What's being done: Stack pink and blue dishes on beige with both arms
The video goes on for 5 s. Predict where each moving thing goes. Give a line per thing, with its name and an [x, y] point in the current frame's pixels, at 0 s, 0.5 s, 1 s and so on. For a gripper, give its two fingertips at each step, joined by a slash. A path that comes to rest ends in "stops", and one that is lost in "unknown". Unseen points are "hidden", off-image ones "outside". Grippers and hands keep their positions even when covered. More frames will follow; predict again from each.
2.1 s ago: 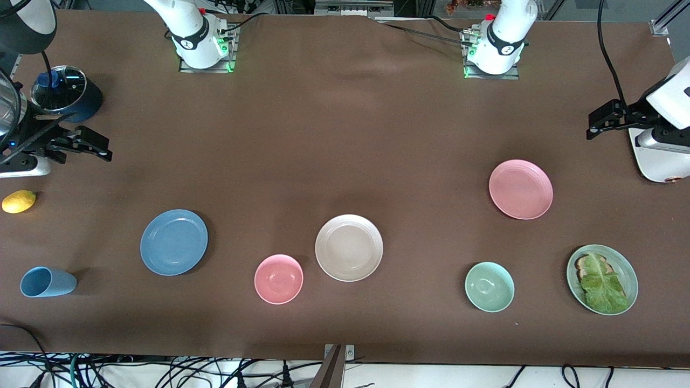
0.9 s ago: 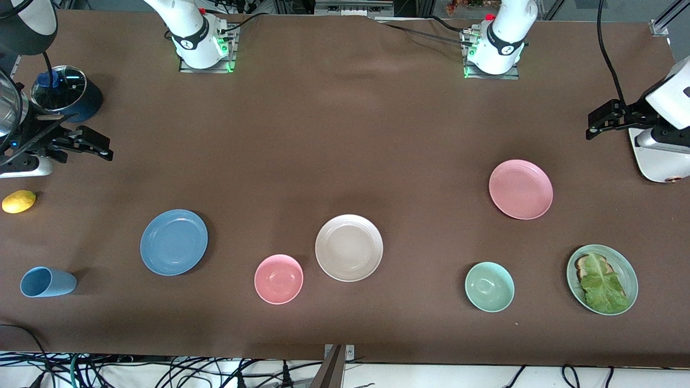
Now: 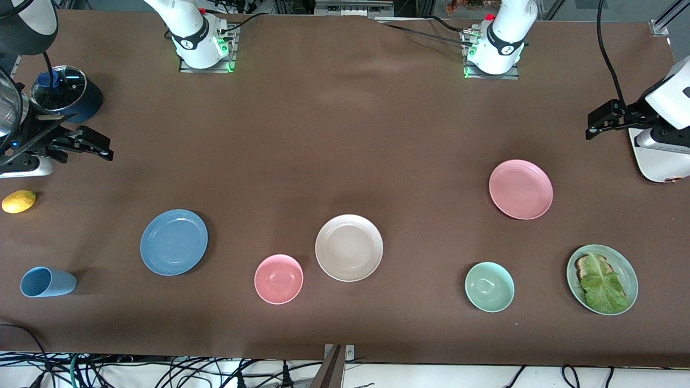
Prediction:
robot's left gripper: [588, 135]/[633, 142] [588, 135]/[633, 142] [588, 135]/[633, 142] [588, 135]/[633, 142] [588, 135]/[633, 142] [588, 135]/[633, 142] [587, 136]/[632, 143] [579, 145]/[621, 151] [559, 170]/[595, 173] [567, 193]/[597, 195] [545, 196]/[573, 198]

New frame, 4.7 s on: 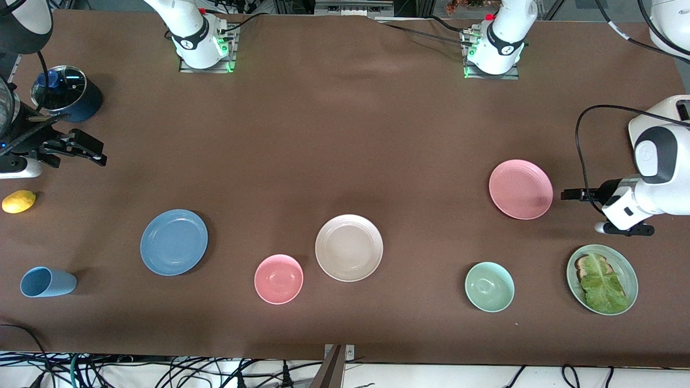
pink plate: [521, 190] [521, 190] [521, 190] [518, 189] [517, 187] [508, 191] [471, 204] [415, 221] [369, 236] [349, 243] [348, 248]
robot's left gripper: [562, 196]/[592, 198] [539, 193]/[567, 195] [535, 188]/[562, 191] [538, 188]/[551, 189] [544, 189]/[546, 189] [549, 188]/[551, 189] [508, 198]/[510, 198] [439, 210]/[441, 210] [394, 225]/[395, 225] [372, 228]/[374, 227] [372, 232]/[374, 232]
robot's right gripper: [60, 164]/[102, 162] [60, 164]/[102, 162] [60, 164]/[102, 162] [55, 165]/[97, 164] [56, 166]/[97, 165] [69, 175]/[108, 174] [95, 212]/[131, 211] [115, 232]/[148, 232] [124, 241]/[154, 240] [129, 240]/[154, 239] [144, 239]/[150, 239]

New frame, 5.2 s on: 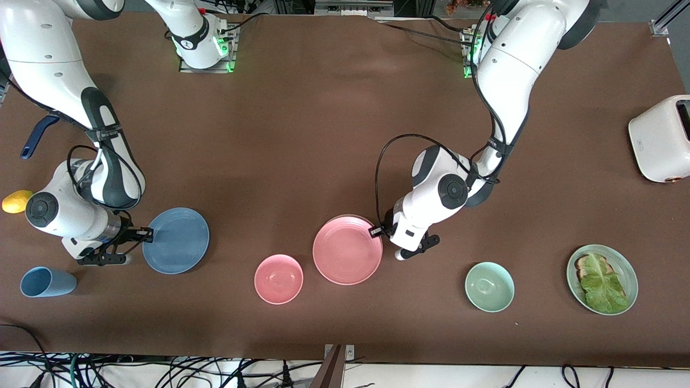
blue plate: [175, 240] [179, 240] [182, 238] [199, 237] [248, 230] [304, 229] [335, 228] [345, 242] [346, 250] stops
robot's left gripper: [371, 234]/[376, 232] [373, 243]/[394, 234] [398, 247]/[422, 233] [438, 243]/[463, 230] [487, 231]/[514, 223] [530, 213]/[559, 208] [556, 180]/[592, 183] [576, 154]/[618, 160] [584, 138]/[628, 144] [591, 136]/[635, 142] [592, 136]/[636, 141]
robot's right gripper: [145, 239]/[150, 239] [147, 240]/[150, 240] [147, 238]/[149, 238] [155, 238]/[157, 237] [209, 231]/[211, 231] [270, 224]/[272, 224] [301, 223]/[303, 223] [313, 234]/[314, 234] [312, 244]/[314, 244] [316, 242]/[317, 242] [307, 245]/[320, 246]

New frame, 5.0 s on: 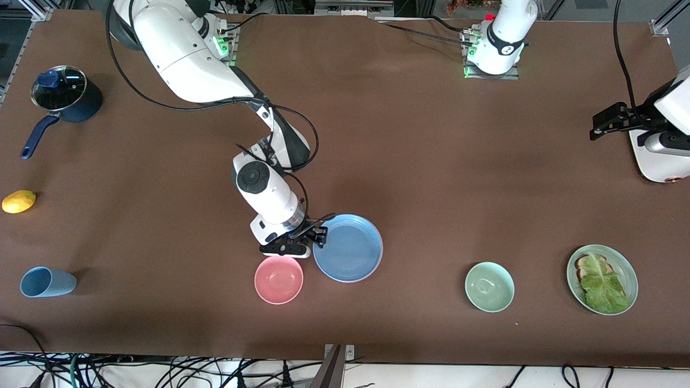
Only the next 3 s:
robot's right gripper: [307, 245]/[320, 246] [269, 242]/[293, 246] [198, 220]/[233, 224] [150, 176]/[190, 179] [84, 144]/[125, 145] [76, 128]/[118, 127] [77, 130]/[120, 129]

